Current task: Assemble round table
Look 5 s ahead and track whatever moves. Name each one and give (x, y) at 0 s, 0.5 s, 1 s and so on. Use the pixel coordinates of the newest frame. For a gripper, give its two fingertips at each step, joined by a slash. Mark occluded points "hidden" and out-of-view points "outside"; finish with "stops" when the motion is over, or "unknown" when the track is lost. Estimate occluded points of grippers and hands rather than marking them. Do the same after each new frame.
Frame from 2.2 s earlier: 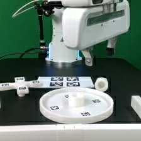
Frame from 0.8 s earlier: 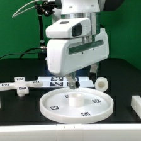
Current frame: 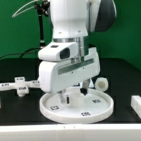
white round tabletop: (76, 106) (76, 106) (76, 106) (86, 109) (95, 112) (99, 113) stops
gripper: (67, 103)/(82, 96) (68, 104)/(81, 97) (70, 103)/(80, 98) (78, 104)/(87, 99) (88, 109)/(96, 104) (93, 111)/(101, 105) (90, 112)/(102, 104) (85, 92)/(101, 86) (89, 85)/(107, 80) (87, 85)/(108, 81) (87, 84)/(109, 83)

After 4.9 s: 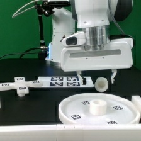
white cylindrical table leg: (101, 84) (101, 84) (101, 84) (101, 84) hidden hidden hidden hidden hidden (103, 74) (102, 74)
gripper: (87, 84)/(109, 83) (88, 84)/(110, 83) (91, 84)/(112, 83) (90, 83)/(111, 82) (90, 85)/(110, 85) (91, 87)/(111, 87) (95, 88)/(107, 87) (94, 82)/(107, 80) (94, 77)/(108, 75) (92, 75)/(107, 72) (94, 77)/(110, 74)

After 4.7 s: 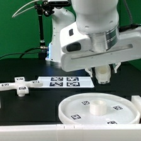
white cylindrical table leg: (103, 74) (102, 74) (101, 78) (101, 74) (102, 78) (102, 81) (101, 85) (99, 87) (98, 89) (97, 91) (97, 91)
gripper: (96, 75)/(111, 73) (95, 72)/(110, 69) (93, 72)/(110, 70) (93, 65)/(110, 63) (95, 69)/(111, 67) (97, 73)/(112, 71) (95, 75)/(110, 73) (93, 79)/(108, 77) (93, 80)/(109, 79) (89, 79)/(112, 77) (87, 73)/(111, 70)

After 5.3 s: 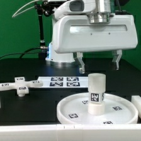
gripper: (87, 72)/(112, 70) (85, 77)/(109, 73) (89, 80)/(112, 74) (87, 83)/(110, 77) (83, 85)/(106, 79) (86, 85)/(105, 80) (89, 84)/(104, 81) (89, 83)/(106, 82) (91, 82)/(106, 84) (94, 81)/(105, 85) (97, 81)/(102, 86)

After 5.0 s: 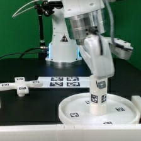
gripper: (97, 81)/(102, 86) (99, 81)/(100, 87) (97, 80)/(107, 88) (92, 82)/(113, 85) (91, 83)/(118, 83) (90, 85)/(117, 81) (91, 87)/(114, 80) (96, 88)/(110, 79) (101, 89)/(105, 80) (103, 90)/(98, 81) (103, 90)/(94, 81)

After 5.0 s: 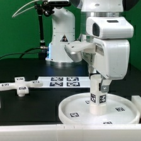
gripper: (103, 90)/(94, 81) (101, 89)/(95, 83) (98, 89)/(95, 82) (93, 89)/(98, 82) (91, 88)/(101, 83) (90, 87)/(105, 84) (90, 86)/(107, 84) (91, 84)/(107, 86) (93, 84)/(108, 87) (97, 83)/(106, 87) (101, 81)/(106, 88)

